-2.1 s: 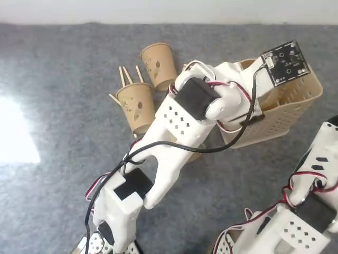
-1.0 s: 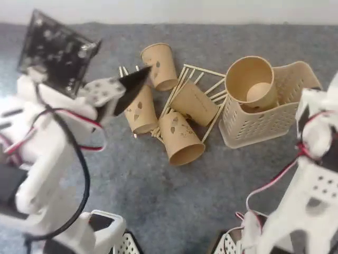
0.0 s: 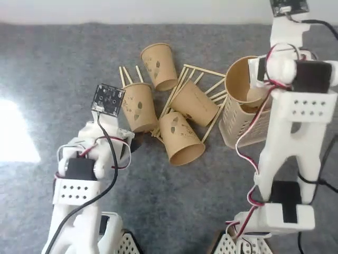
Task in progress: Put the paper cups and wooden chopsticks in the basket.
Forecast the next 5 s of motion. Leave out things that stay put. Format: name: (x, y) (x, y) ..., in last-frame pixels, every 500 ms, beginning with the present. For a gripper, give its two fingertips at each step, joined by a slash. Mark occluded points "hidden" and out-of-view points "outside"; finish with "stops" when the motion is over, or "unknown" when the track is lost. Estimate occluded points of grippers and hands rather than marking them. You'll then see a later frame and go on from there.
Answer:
brown paper cup: (252, 85) (250, 80) (252, 87) (254, 93) stops
brown paper cup: (181, 139) (181, 139) (181, 139) (181, 139) (181, 139) (181, 139) (181, 139) (181, 139) (182, 139) (186, 139) (191, 139)
brown paper cup: (138, 107) (138, 107) (138, 107) (138, 107) (138, 107) (138, 107) (138, 107) (138, 107) (138, 108) (144, 116) (147, 126)
brown paper cup: (194, 103) (194, 103) (194, 103) (194, 103) (194, 103) (194, 103) (194, 103) (194, 103) (194, 103) (198, 99) (204, 90)
wooden chopstick: (128, 102) (128, 102) (128, 102) (128, 102) (128, 102) (128, 102) (128, 102) (128, 102) (128, 103) (125, 107) (122, 112)
wooden chopstick: (139, 100) (139, 100) (139, 100) (139, 100) (139, 100) (139, 100) (139, 100) (139, 100) (139, 100) (143, 100) (148, 99)
left gripper: (116, 127)/(143, 139) (123, 133)/(149, 146) (119, 131)/(145, 144) (116, 129)/(141, 143) (116, 116)/(141, 131) (119, 98)/(140, 114) (120, 89)/(137, 104) (122, 85)/(134, 98) (123, 83)/(133, 96) (129, 95)/(133, 113) (134, 104)/(132, 127)
right gripper: (264, 85)/(278, 85) (267, 79)/(274, 79) (270, 85)/(281, 86) (273, 90)/(288, 92) (271, 115)/(287, 116) (260, 149)/(275, 149) (252, 162)/(267, 162) (250, 163)/(264, 163) stops

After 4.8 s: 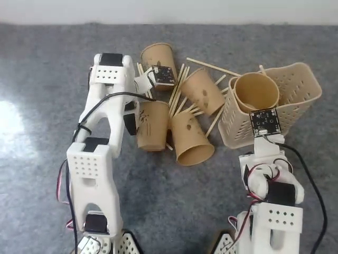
brown paper cup: (255, 96) (255, 96) (255, 96) (255, 96) (255, 95) (254, 92) (248, 78) (248, 84) (249, 89) stops
brown paper cup: (153, 126) (139, 126) (144, 129) (148, 131) (151, 132) (149, 132) stops
brown paper cup: (203, 92) (205, 88) (205, 88) (205, 88) (205, 88) (205, 88) (203, 87) (204, 83) stops
beige perforated basket: (268, 105) (268, 105) (268, 105) (268, 105) (268, 105) (268, 103) (265, 98) (265, 104) (265, 108) stops
wooden chopstick: (269, 95) (269, 95) (269, 95) (269, 95) (269, 94) (268, 92) (265, 81) (273, 89) (272, 96) stops
left gripper: (138, 110)/(134, 134) (127, 96)/(130, 115) (130, 109)/(131, 131) (134, 121)/(133, 147) (130, 131)/(129, 158) (114, 137)/(117, 161) (92, 141)/(105, 157) (95, 148)/(110, 161) (97, 152)/(116, 163) (97, 157)/(118, 166) (97, 157)/(118, 166)
right gripper: (248, 164)/(262, 163) (248, 164)/(262, 163) (248, 164)/(262, 163) (248, 164)/(262, 163) (245, 157)/(259, 155) (235, 138)/(250, 134) (217, 116)/(229, 108) (215, 114)/(227, 106) (213, 132)/(223, 124) (210, 169)/(217, 155) (201, 165)/(205, 147)

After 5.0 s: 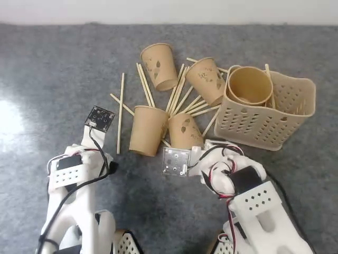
brown paper cup: (189, 140) (188, 140) (177, 157) (194, 150) (203, 131) (214, 110) (233, 92) (251, 74) (255, 79) (252, 85) (252, 86)
brown paper cup: (148, 131) (148, 131) (139, 129) stops
right gripper: (201, 165)/(205, 147) (194, 159)/(201, 143) (193, 164)/(197, 157) (208, 156)/(213, 152) (220, 137)/(225, 132) (234, 115)/(240, 112) (253, 96)/(259, 95) (271, 78)/(278, 77) (272, 81)/(279, 82) (271, 84)/(282, 85) (246, 102)/(260, 93)

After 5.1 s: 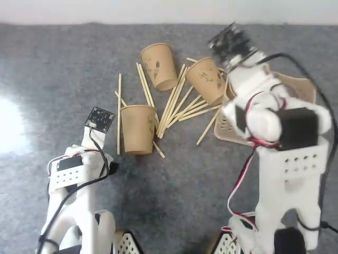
brown paper cup: (138, 129) (138, 129) (140, 128) (144, 126) (144, 126) (146, 126) (149, 125) (153, 135) (151, 152) (138, 154) (128, 151)
brown paper cup: (206, 81) (206, 81) (206, 81) (206, 81) (206, 81) (206, 81) (206, 81) (205, 82) (207, 79) (213, 73) (216, 70)
left gripper: (98, 157)/(119, 166) (104, 156)/(125, 166) (109, 143)/(129, 155) (112, 121)/(131, 137) (121, 116)/(139, 132) (126, 121)/(143, 137) (130, 128)/(146, 145) (136, 138)/(143, 158) (133, 151)/(132, 174) (112, 155)/(113, 180) (82, 152)/(87, 177)
right gripper: (240, 106)/(255, 95) (235, 152)/(249, 142) (231, 170)/(245, 161) (228, 169)/(243, 162) (228, 169)/(243, 162) (228, 169)/(243, 162) (228, 169)/(243, 162) (228, 169)/(243, 162) (224, 157)/(242, 150) (217, 137)/(240, 131) (216, 135)/(238, 129)

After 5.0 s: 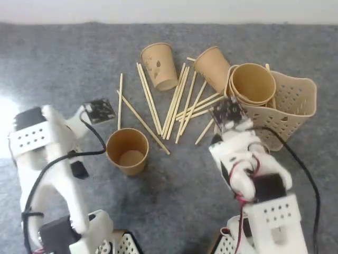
brown paper cup: (128, 151) (128, 151) (128, 151) (128, 151) (129, 157) (137, 144) (159, 101) (209, 83) (257, 84) (260, 90) (261, 89)
left gripper: (82, 152)/(87, 177) (61, 135)/(86, 143) (58, 137)/(88, 139) (55, 139)/(91, 135) (53, 140)/(93, 132) (53, 141)/(93, 133) (54, 141)/(93, 133) (56, 140)/(96, 133) (59, 139)/(98, 133) stops
right gripper: (216, 135)/(238, 129) (190, 126)/(207, 115) (168, 134)/(183, 123) (145, 143)/(159, 130) (133, 149)/(143, 139) (144, 131)/(149, 126) (174, 91)/(180, 86) (230, 75)/(238, 70) (277, 84)/(285, 81) (279, 93)/(286, 92) (279, 92)/(287, 91)

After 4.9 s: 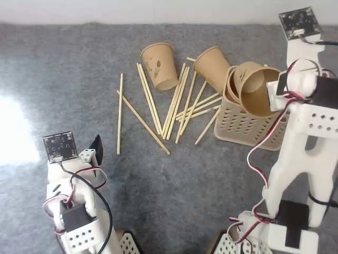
brown paper cup: (249, 89) (249, 89) (249, 89) (249, 89) (249, 89) (249, 89) (249, 89) (254, 90) (267, 91) (272, 92) (272, 92)
brown paper cup: (250, 87) (250, 87) (250, 87) (250, 87) (250, 87) (250, 87) (250, 87) (255, 88) (268, 89) (274, 89) (274, 89)
brown paper cup: (260, 89) (262, 88) (262, 88) (253, 85) (251, 84) (251, 84) (251, 84) (256, 85) (270, 86) (275, 86) (275, 86)
beige perforated basket: (265, 108) (265, 108) (265, 108) (265, 108) (265, 108) (265, 108) (265, 108) (270, 109) (281, 112) (286, 113) (286, 113)
wooden chopstick: (272, 96) hidden hidden hidden hidden (272, 96) (272, 96) (277, 97) (290, 100) (295, 101) (295, 101)
left gripper: (60, 140)/(99, 134) (60, 140)/(99, 134) (60, 140)/(99, 134) (63, 138)/(102, 134) (63, 138)/(103, 134) (63, 138)/(103, 134) (63, 138)/(103, 134) (63, 138)/(103, 134) (63, 138)/(103, 134) (67, 136)/(107, 133) (88, 125)/(126, 130)
right gripper: (279, 92)/(286, 91) (278, 93)/(293, 91) (270, 87)/(289, 85) (261, 79)/(279, 75) (283, 88)/(300, 88) (308, 100)/(325, 104) (304, 98)/(319, 101) (307, 99)/(320, 102) (322, 106)/(331, 109) (325, 111)/(335, 115) (312, 126)/(328, 131)

